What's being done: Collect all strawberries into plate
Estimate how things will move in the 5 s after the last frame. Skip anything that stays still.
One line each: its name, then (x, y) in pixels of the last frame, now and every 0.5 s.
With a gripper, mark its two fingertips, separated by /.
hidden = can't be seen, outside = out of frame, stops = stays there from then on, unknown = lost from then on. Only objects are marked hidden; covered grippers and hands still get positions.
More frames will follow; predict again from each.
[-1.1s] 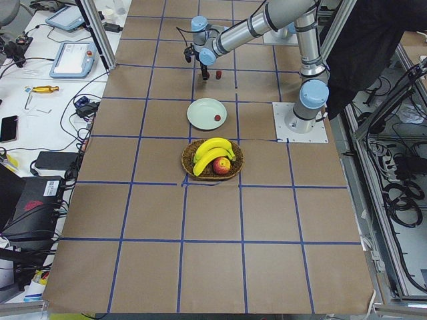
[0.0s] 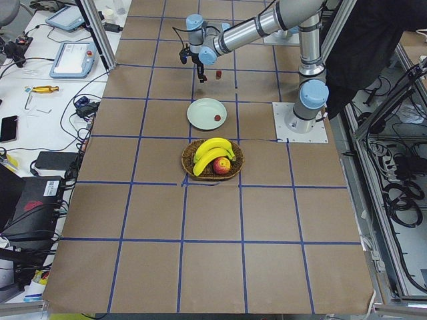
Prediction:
red strawberry: (203, 80) (207, 93) (212, 106) (208, 107) (204, 104) (204, 104) (204, 104) (204, 104) (204, 104) hidden hidden
red strawberry: (219, 74) hidden hidden hidden (219, 74) (219, 74) (219, 74) (218, 73) (217, 73) (212, 89) (208, 105)
robot's left gripper: (202, 83)/(202, 79) (207, 99)/(207, 95) (215, 111)/(215, 106) (212, 99)/(212, 88) (213, 77)/(211, 65) (217, 77)/(215, 67) (219, 79)/(217, 70) (220, 78)/(219, 73) (217, 76)/(216, 72) (209, 85)/(208, 81) (207, 107)/(207, 102)

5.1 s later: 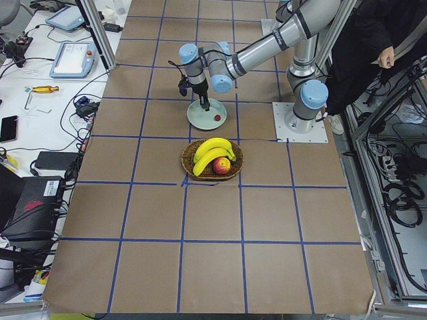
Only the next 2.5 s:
robot's left gripper: (208, 110)/(207, 105) (205, 111)/(204, 99) (195, 82)/(196, 70) (192, 47)/(193, 36) (191, 39)/(192, 27) (191, 41)/(192, 29)

